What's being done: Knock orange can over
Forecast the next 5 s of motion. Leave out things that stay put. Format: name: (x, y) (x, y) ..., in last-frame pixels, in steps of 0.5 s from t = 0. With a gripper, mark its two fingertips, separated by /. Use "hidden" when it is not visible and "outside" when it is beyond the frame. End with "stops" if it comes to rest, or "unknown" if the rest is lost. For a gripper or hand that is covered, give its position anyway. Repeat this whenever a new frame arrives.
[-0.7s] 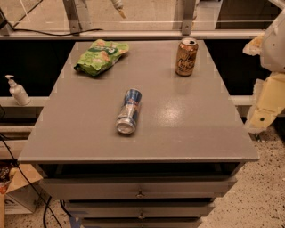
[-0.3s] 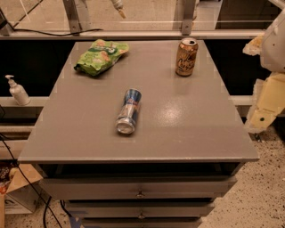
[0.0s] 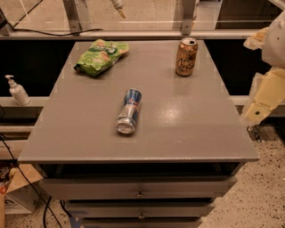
robot gripper: (246, 123)/(245, 44) (222, 100)/(230, 28) (212, 91)/(226, 20) (199, 86)/(219, 27) (190, 82)/(214, 31) (184, 78)/(210, 35) (180, 74)/(210, 37) (179, 70)/(212, 37) (177, 65)/(208, 38) (174, 62)/(198, 41) (171, 59)/(187, 44)

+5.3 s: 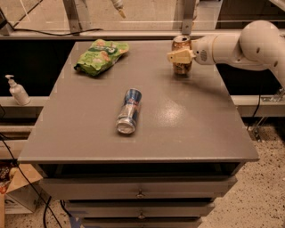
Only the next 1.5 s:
orange soda can: (182, 55) (181, 60) (181, 65) (180, 69)
robot gripper: (169, 57)/(181, 45) (170, 64)/(179, 52) (171, 72)/(178, 59) (172, 77)/(177, 63)

